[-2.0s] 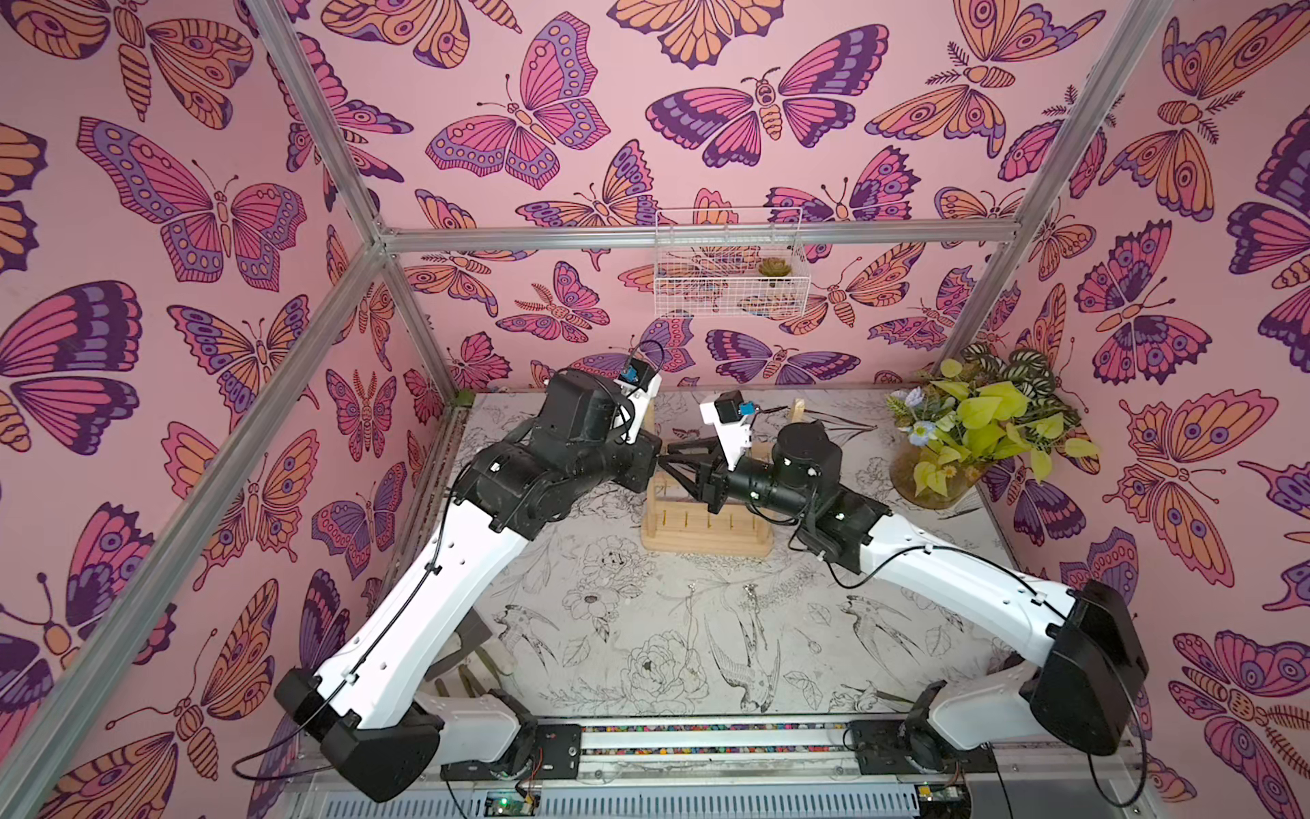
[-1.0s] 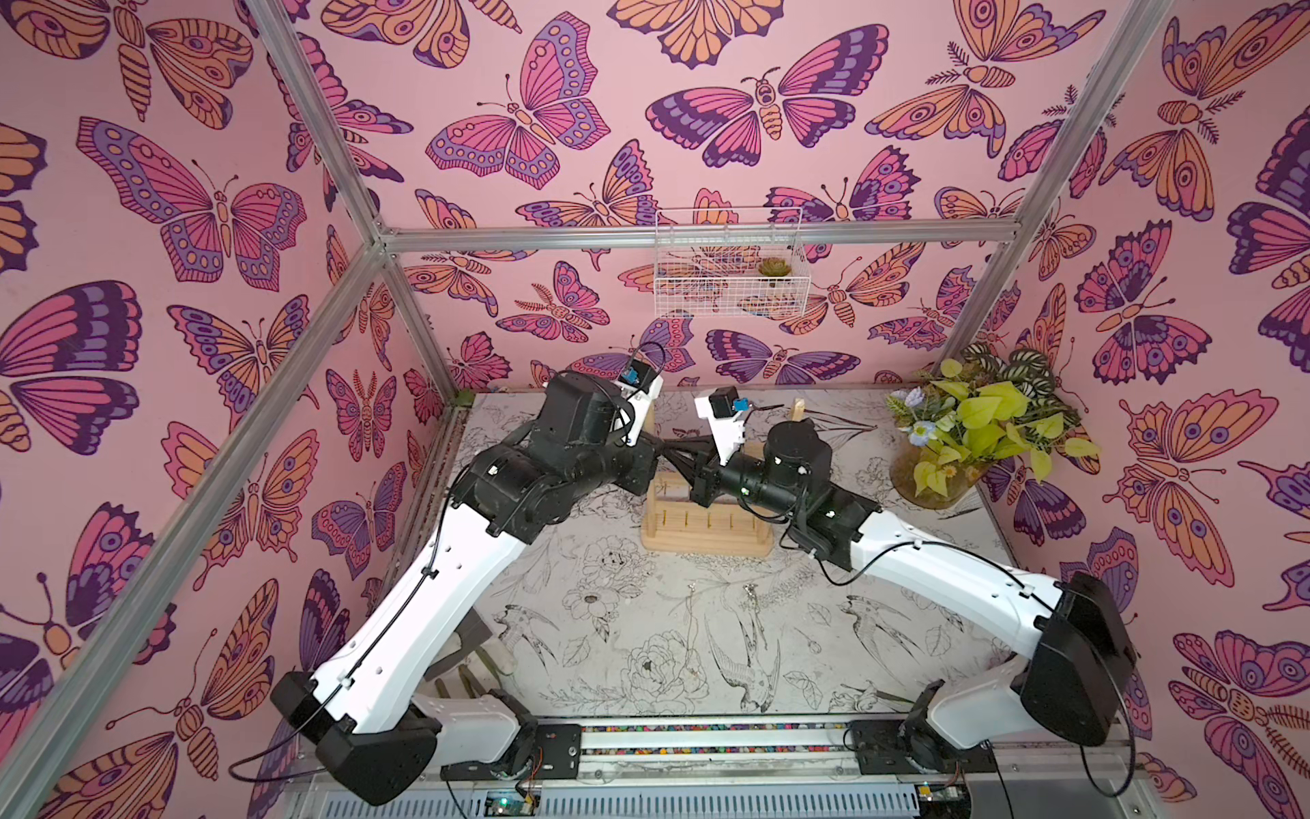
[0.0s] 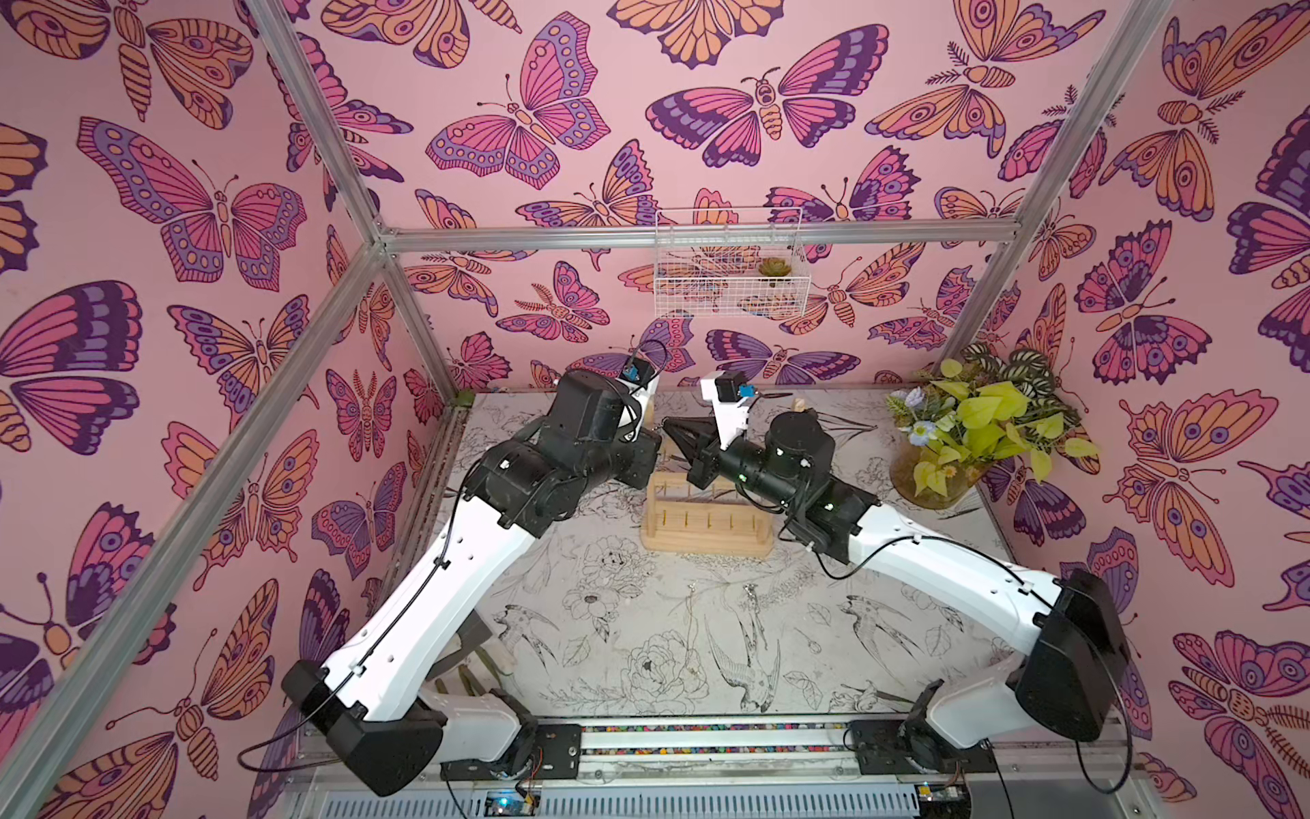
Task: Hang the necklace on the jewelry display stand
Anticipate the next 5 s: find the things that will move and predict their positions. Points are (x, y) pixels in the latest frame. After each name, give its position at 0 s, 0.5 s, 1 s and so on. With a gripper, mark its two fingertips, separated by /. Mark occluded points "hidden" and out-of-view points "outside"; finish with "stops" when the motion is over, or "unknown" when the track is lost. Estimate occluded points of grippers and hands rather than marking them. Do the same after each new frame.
thin chain necklace: (665, 459) (665, 458) (665, 457) (664, 457) (663, 457) (666, 454) (667, 455) (667, 467) (667, 479) (671, 489) (675, 496)
robot's left gripper: (648, 437)/(648, 437) (650, 433)/(650, 433) (650, 430)/(650, 430) (647, 426)/(647, 426) (646, 421)/(646, 421) (646, 421)/(646, 421) (649, 424)/(649, 424) (646, 449)/(646, 449) (647, 458)/(647, 458) (654, 478)/(654, 478) (660, 495)/(660, 495)
robot's right gripper: (665, 421)/(665, 421) (664, 421)/(664, 421) (664, 418)/(664, 418) (663, 419)/(663, 419) (662, 418)/(662, 418) (663, 415)/(663, 415) (667, 412)/(667, 412) (666, 430)/(666, 430) (669, 444)/(669, 444) (675, 455)/(675, 455) (677, 463)/(677, 463)

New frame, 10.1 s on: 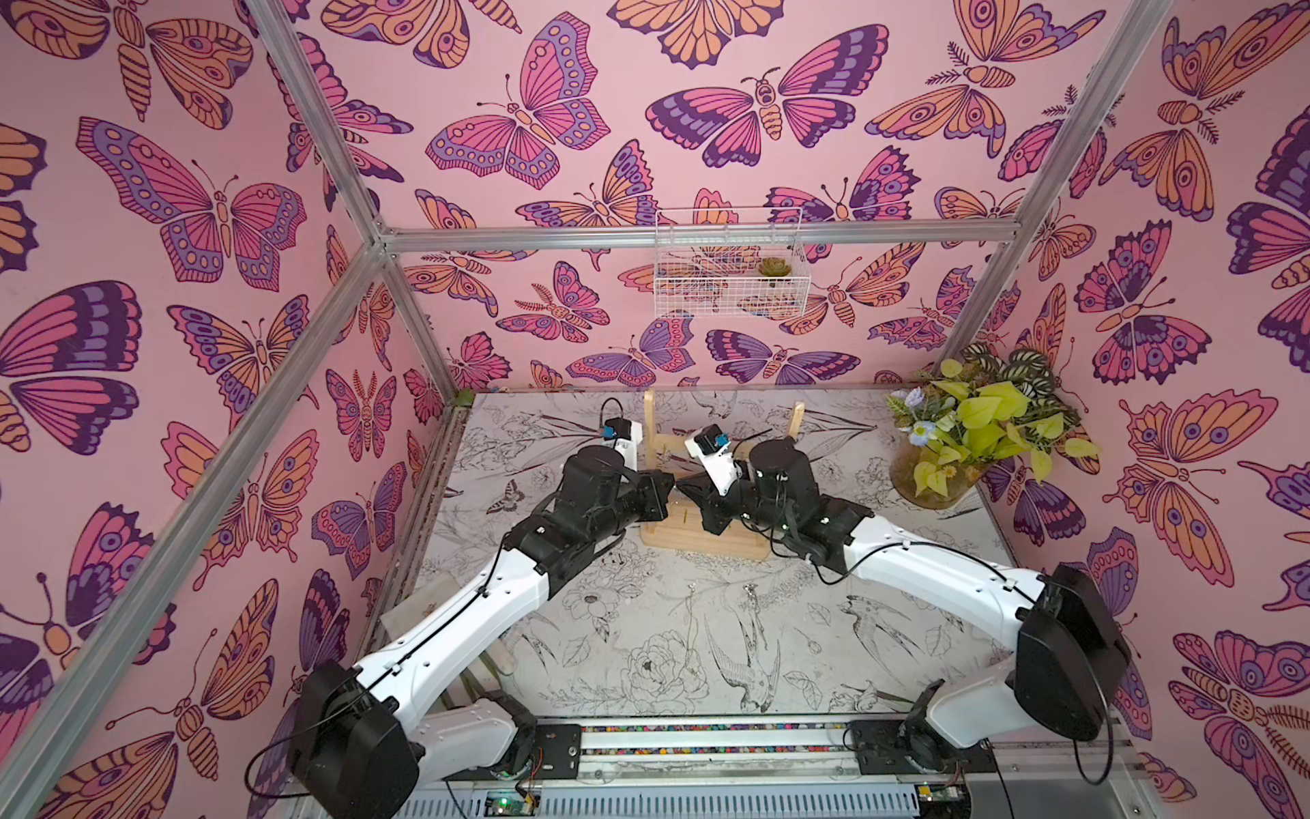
robot's left gripper: (673, 478)/(673, 478) (669, 476)/(669, 476) (648, 489)/(648, 489) (645, 480)/(645, 480) (647, 480)/(647, 480) (647, 480)/(647, 480) (647, 480)/(647, 480) (642, 476)/(642, 476) stops

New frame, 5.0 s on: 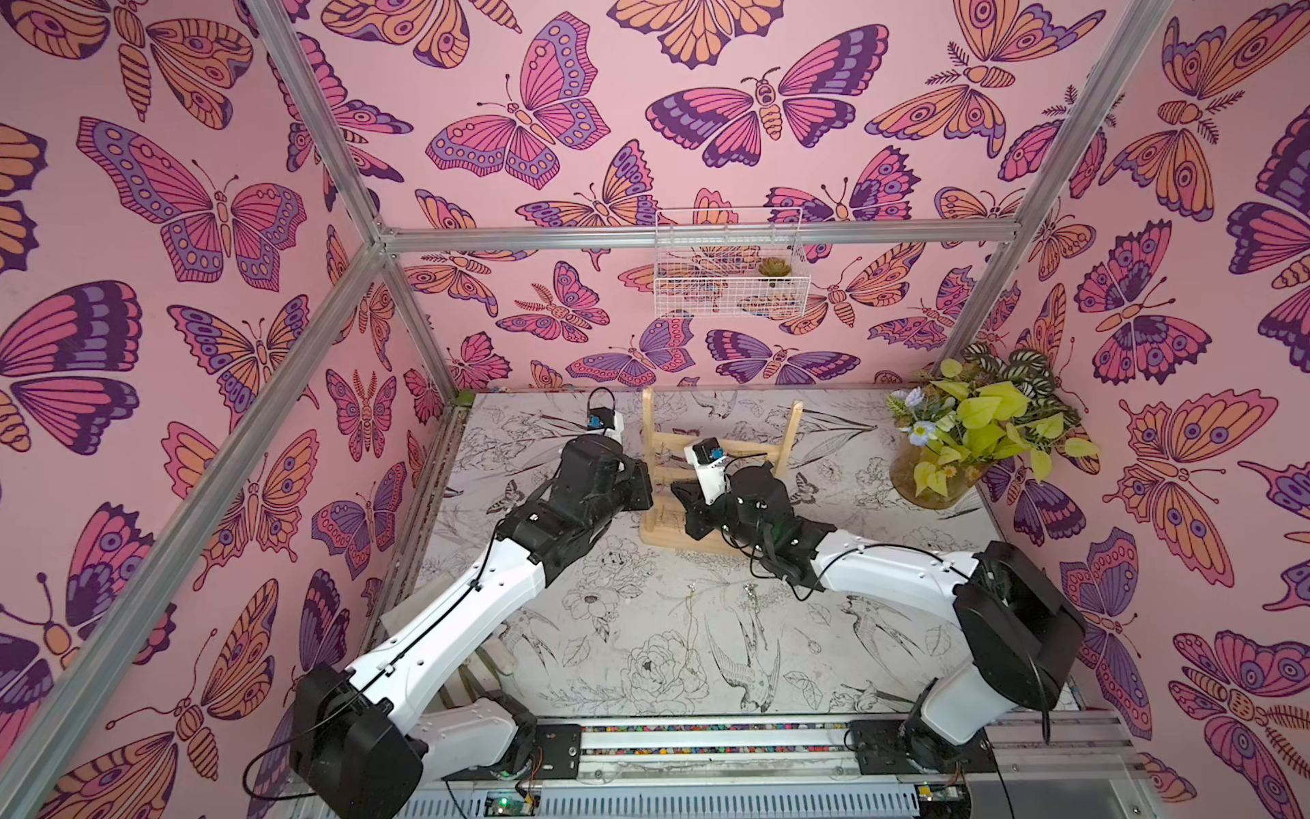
robot's left gripper: (639, 468)/(646, 467) (626, 483)/(641, 481) (635, 508)/(654, 505) (646, 509)/(663, 507) (656, 502)/(670, 500) (662, 497)/(665, 497) (649, 494)/(651, 494) (653, 505)/(667, 504) (665, 494)/(668, 494) (657, 493)/(657, 493) (637, 495)/(637, 495)

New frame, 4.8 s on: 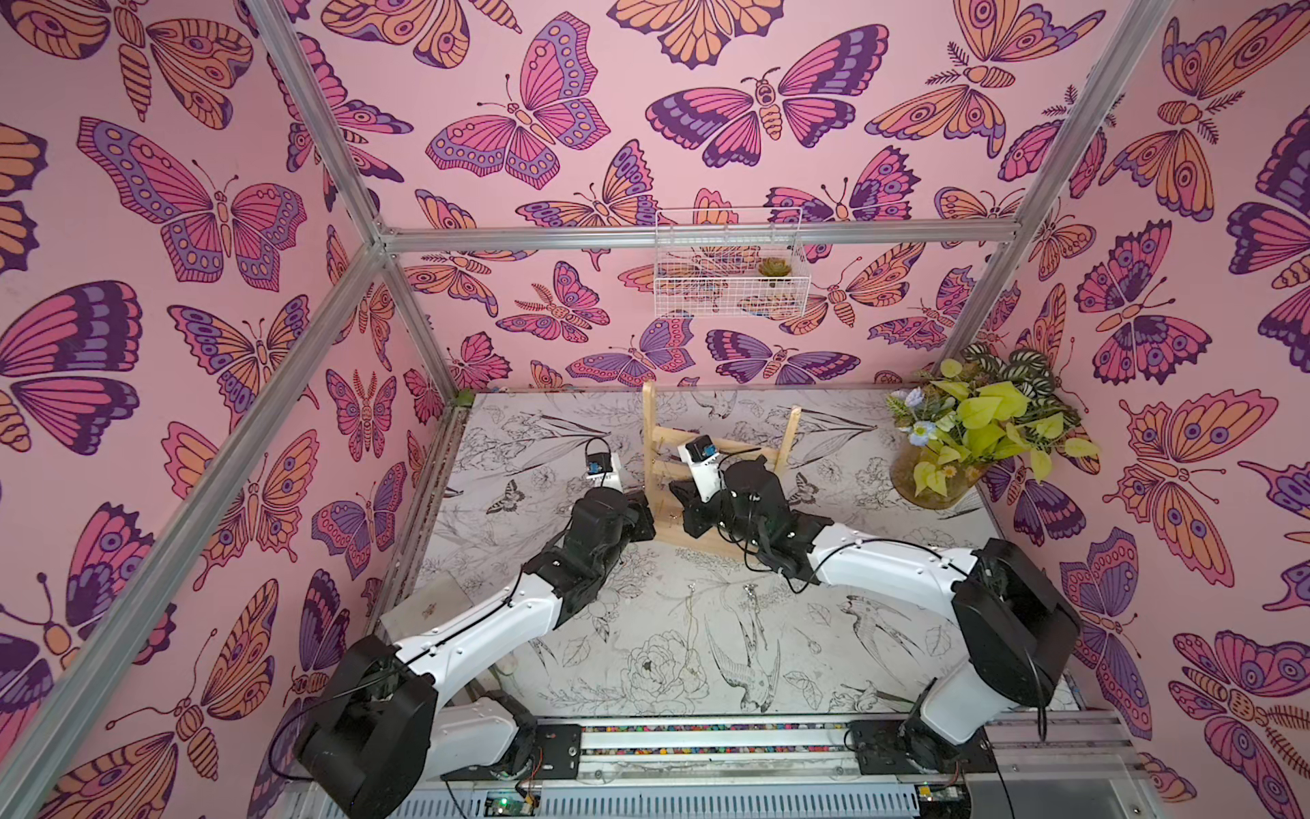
robot's left gripper: (642, 494)/(642, 494) (638, 488)/(638, 488) (637, 475)/(637, 475) (642, 468)/(642, 468) (639, 469)/(644, 468) (618, 480)/(637, 475) (637, 545)/(658, 542) (672, 614)/(694, 619) (676, 591)/(697, 596) (686, 589)/(699, 593) (692, 590)/(695, 591)
robot's right gripper: (672, 484)/(672, 484) (662, 489)/(669, 484) (666, 495)/(676, 488) (673, 496)/(685, 487) (674, 497)/(686, 488) (684, 498)/(699, 487) (729, 527)/(745, 518) (755, 558)/(772, 554) stops

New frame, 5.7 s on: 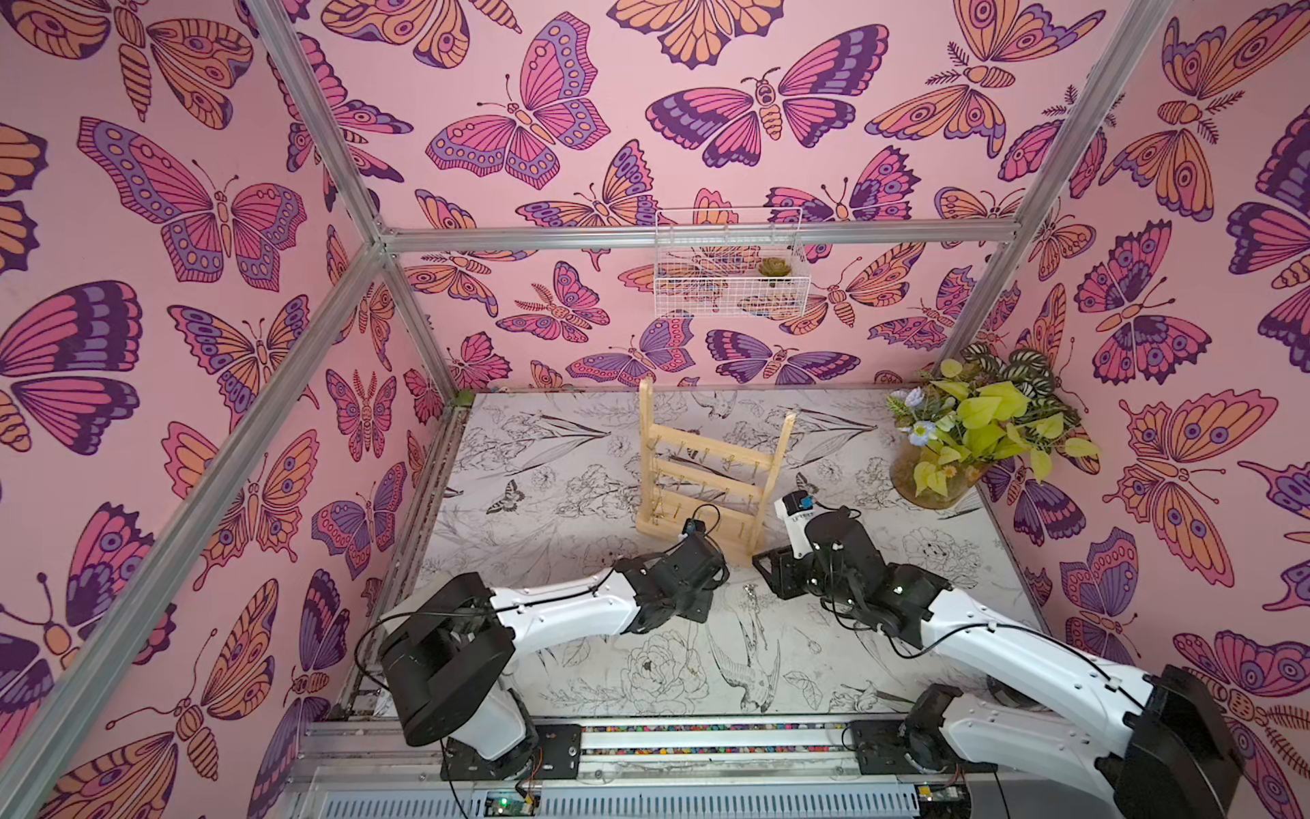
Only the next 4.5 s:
robot's left gripper: (694, 590)/(694, 590) (681, 601)/(697, 606) (684, 606)/(686, 607) (688, 597)/(688, 597) (684, 572)/(684, 572) (677, 544)/(677, 544) (677, 531)/(677, 531) (675, 527)/(675, 527) (673, 525)/(673, 525) (649, 528)/(676, 530)
robot's right gripper: (754, 559)/(772, 556) (754, 560)/(771, 556) (753, 557)/(770, 554) (751, 559)/(768, 555) (734, 572)/(750, 564) (694, 591)/(707, 573) (668, 576)/(675, 560) (665, 565)/(667, 560) (665, 564)/(665, 564) (657, 571)/(657, 571)

